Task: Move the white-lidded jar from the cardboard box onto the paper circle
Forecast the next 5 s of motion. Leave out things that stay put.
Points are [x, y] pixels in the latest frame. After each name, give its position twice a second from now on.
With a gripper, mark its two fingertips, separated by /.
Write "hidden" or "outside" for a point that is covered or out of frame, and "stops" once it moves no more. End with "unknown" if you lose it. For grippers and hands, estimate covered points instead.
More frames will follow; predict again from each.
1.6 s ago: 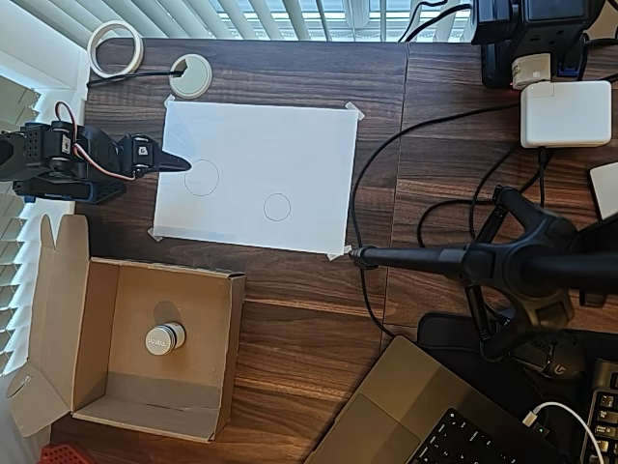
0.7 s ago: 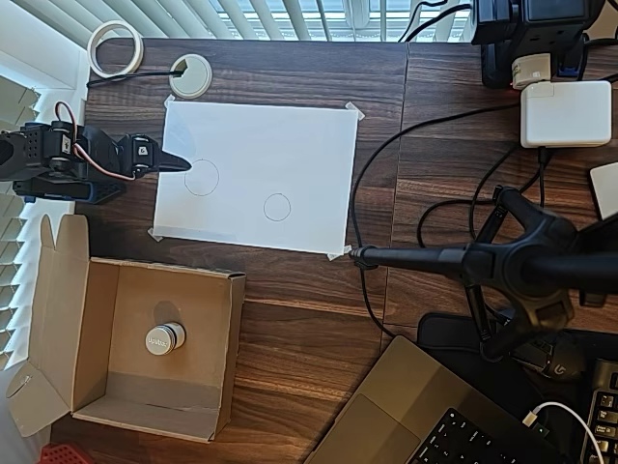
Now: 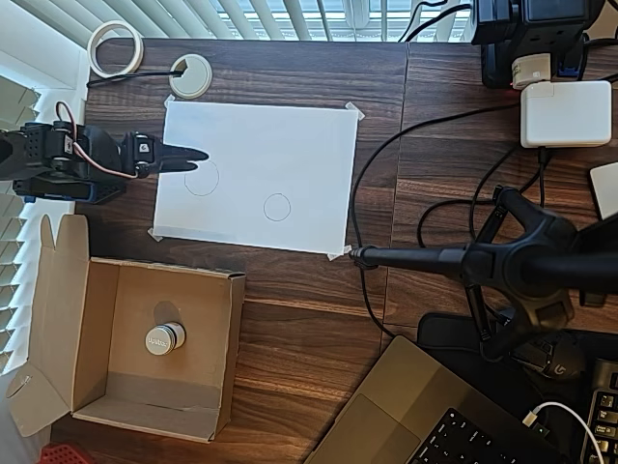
white-lidded small jar: [165, 338] [165, 338] [165, 338] [165, 338] [165, 338] [165, 338] [165, 338] [167, 342] [172, 351] [190, 328] [222, 283]
gripper: [200, 167]/[209, 159] [211, 185]/[223, 169] [193, 310]/[218, 294] [134, 411]/[175, 393] [163, 388]/[202, 365] [167, 376]/[204, 351] [169, 357]/[203, 332] [170, 356]/[196, 339] [171, 360]/[191, 347] [168, 376]/[191, 363] [219, 324]/[238, 300]

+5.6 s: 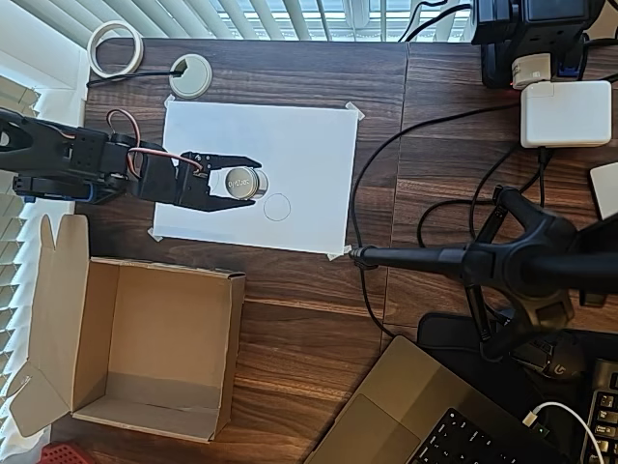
white-lidded small jar: [246, 183] [260, 200] [263, 208] [267, 206] stops
gripper: [258, 200]/[263, 174] [271, 218]/[277, 193] [272, 225]/[277, 200] [280, 219]/[285, 194] [282, 219]/[287, 195] [279, 221]/[284, 197] [279, 221]/[284, 197] [279, 221]/[284, 197] [281, 221]/[286, 195] [280, 225]/[289, 188] [253, 210]/[264, 165]

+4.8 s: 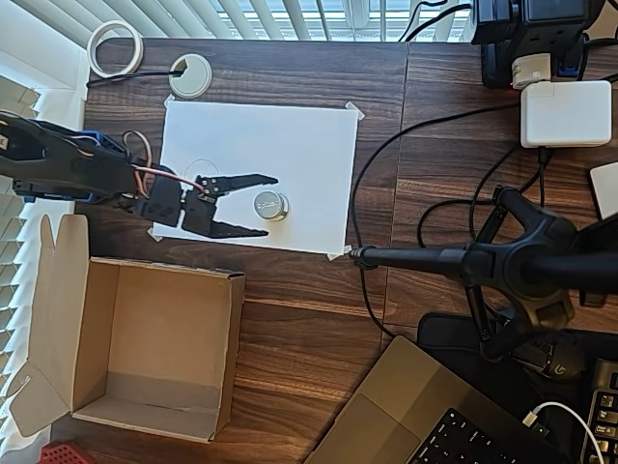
gripper: [268, 232]/[281, 190] [233, 176]/[234, 135] [210, 169]/[210, 168] [202, 169]/[202, 169] stops

